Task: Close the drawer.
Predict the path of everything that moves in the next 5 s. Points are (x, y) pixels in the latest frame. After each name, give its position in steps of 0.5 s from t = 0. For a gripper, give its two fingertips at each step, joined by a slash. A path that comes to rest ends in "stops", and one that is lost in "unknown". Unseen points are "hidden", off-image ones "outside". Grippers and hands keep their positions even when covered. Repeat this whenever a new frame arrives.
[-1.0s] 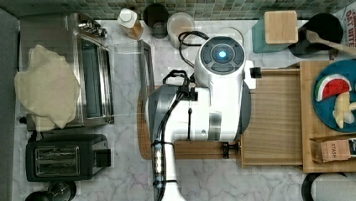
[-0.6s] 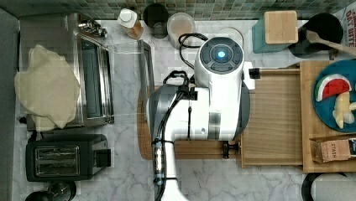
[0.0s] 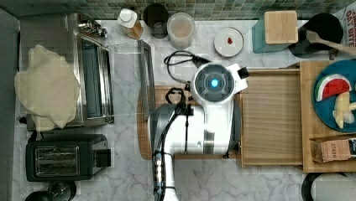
wooden drawer with black handle: (270, 117) (270, 117) (270, 117) (270, 117) (273, 117) (281, 117) (298, 116) (311, 116) (319, 115) (327, 115) (329, 115)
gripper: (209, 97)/(204, 95) (205, 108)/(200, 108) (205, 110)/(200, 110) (204, 119)/(199, 119) (217, 120)/(213, 120) (235, 121)/(231, 121) (246, 118)/(242, 118) (274, 117)/(270, 117) (282, 119)/(278, 120) stops

